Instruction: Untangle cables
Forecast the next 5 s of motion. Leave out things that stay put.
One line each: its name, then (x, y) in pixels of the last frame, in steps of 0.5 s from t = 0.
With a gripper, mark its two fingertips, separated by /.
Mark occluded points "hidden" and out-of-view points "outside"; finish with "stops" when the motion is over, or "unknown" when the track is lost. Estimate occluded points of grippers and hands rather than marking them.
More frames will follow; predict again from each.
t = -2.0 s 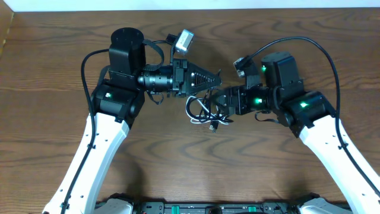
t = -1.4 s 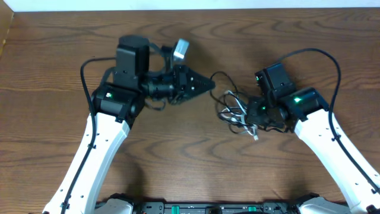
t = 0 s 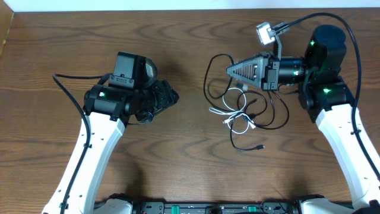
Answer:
black USB cable: (229, 98) (222, 109) (219, 113) (216, 112) (211, 110) (203, 110) (202, 110) (199, 114) stops
robot's left gripper: (162, 106)/(178, 97) (168, 103)/(184, 94) (173, 89)/(187, 76) (179, 95)/(189, 76) (182, 97)/(187, 74) (174, 94)/(176, 70) (174, 94)/(173, 69) (174, 91)/(171, 66) (176, 91)/(174, 67) (176, 86)/(175, 73) (176, 85)/(175, 74)
robot's right gripper: (227, 72)/(227, 72) (218, 84)/(218, 84) (210, 93)/(210, 93) (202, 92)/(202, 92) (188, 86)/(188, 86) (182, 90)/(182, 90) (180, 91)/(180, 91) (177, 102)/(177, 102) (176, 107)/(176, 107) stops

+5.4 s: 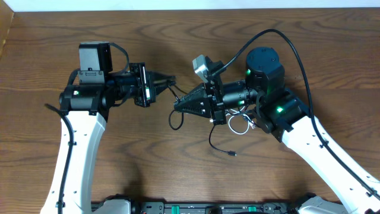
black USB cable: (197, 115) (183, 95) (169, 74) (169, 70) (167, 59) stops
white USB cable: (236, 117) (227, 108) (217, 100) (209, 100) (209, 95) (205, 96) (210, 94) (214, 94) (208, 98) (208, 95) (207, 91)
robot's left gripper: (175, 80)/(175, 78) (155, 83)/(155, 81) (159, 26)/(159, 25) (148, 3)/(147, 2) (141, 3)/(139, 2) stops
robot's right gripper: (176, 107)/(176, 107) (202, 91)/(202, 91) (218, 95)/(225, 93) (222, 90)/(239, 87) (201, 89)/(221, 81) (192, 100)/(203, 92) (189, 91)/(205, 83) (205, 67)/(221, 73) (211, 64)/(227, 69) (203, 88)/(216, 73) (196, 92)/(206, 78)

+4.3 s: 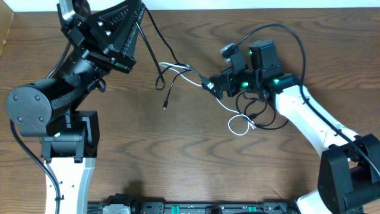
black USB cable: (166, 61) (166, 61) (164, 63) (156, 76) (116, 73) (100, 75) (143, 80) (169, 83) (179, 92) (189, 101) (189, 100)
white USB cable: (208, 96) (207, 92) (213, 89) (245, 89) (267, 91) (270, 96) stops
black USB cable: (263, 110) (263, 110) (265, 110) (276, 112) (285, 114) stops
robot's left gripper: (141, 4)/(140, 3) (141, 4)/(140, 3) (142, 5)/(141, 4) (125, 35)/(124, 33) (67, 38)/(66, 36) (72, 19)/(71, 18) (125, 34)/(124, 33) (160, 47)/(160, 46) (180, 61)/(180, 59) (193, 67)/(194, 66) (194, 68)/(194, 66)
robot's right gripper: (202, 86)/(219, 74) (198, 91)/(210, 74) (204, 81)/(204, 81) (260, 82)/(260, 82) (293, 89)/(293, 89) (270, 82)/(279, 86) (247, 68)/(264, 69) (206, 86)/(215, 75) (190, 92)/(197, 81) (189, 92)/(192, 88) (191, 90)/(191, 90)

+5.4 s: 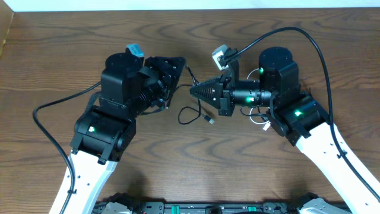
black USB cable: (190, 100) (190, 97) (188, 95) (188, 97) (188, 103) (189, 107) (191, 107) (188, 104) (175, 89) (160, 67) (139, 34)
robot's left gripper: (180, 69)/(183, 61) (174, 67)/(176, 58) (166, 73)/(165, 62) (177, 79)/(176, 66) (183, 84)/(182, 70) (185, 85)/(184, 73) (184, 79)/(184, 77) (160, 66)/(160, 64) (151, 15)/(151, 14) (137, 17)/(137, 16) outside
robot's right gripper: (191, 91)/(191, 91) (190, 89)/(190, 89) (191, 85)/(191, 85) (190, 92)/(190, 92) (191, 94)/(191, 94) (191, 94)/(191, 94) (194, 91)/(194, 91) (209, 89)/(209, 87) (212, 94)/(219, 85) (214, 96)/(226, 86) (219, 95)/(232, 86)

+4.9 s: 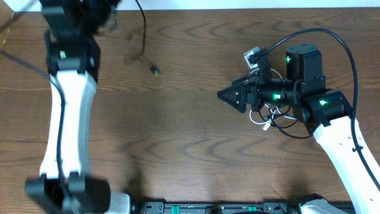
black USB cable: (138, 39) (142, 13) (123, 23) (111, 30) (119, 31) (118, 31) (118, 31) (93, 34) (72, 38) (63, 42) (56, 45)
robot's left gripper: outside outside (51, 8)/(54, 1) (13, 38)/(19, 20) (92, 32)/(102, 20) (142, 34)/(162, 36) (144, 46)/(155, 49) (128, 47)/(129, 47) (78, 53)/(83, 53) (44, 52)/(64, 43) (17, 89)/(33, 74)
robot's right gripper: (218, 94)/(231, 85) (222, 97)/(237, 90) (224, 97)/(240, 91) (224, 97)/(241, 91) (225, 101)/(242, 95) (227, 104)/(245, 99) (228, 104)/(247, 99) (228, 104)/(247, 100) stops

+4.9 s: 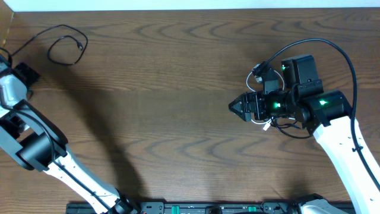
robot's left gripper: (13, 90)/(29, 74) (28, 83)/(37, 74) (47, 67)/(52, 64) (31, 55)/(52, 39) (117, 63)/(130, 43) (177, 91)/(203, 88) (189, 101)/(215, 105) (192, 103)/(218, 108) stops
robot's right gripper: (229, 106)/(249, 102) (230, 106)/(249, 102) (230, 105)/(249, 102) (228, 106)/(252, 103) (239, 105)/(267, 103) (262, 103)/(291, 106) (307, 95)/(335, 111) (310, 99)/(322, 107) (297, 94)/(308, 103) (302, 82)/(315, 93) (302, 96)/(312, 103)

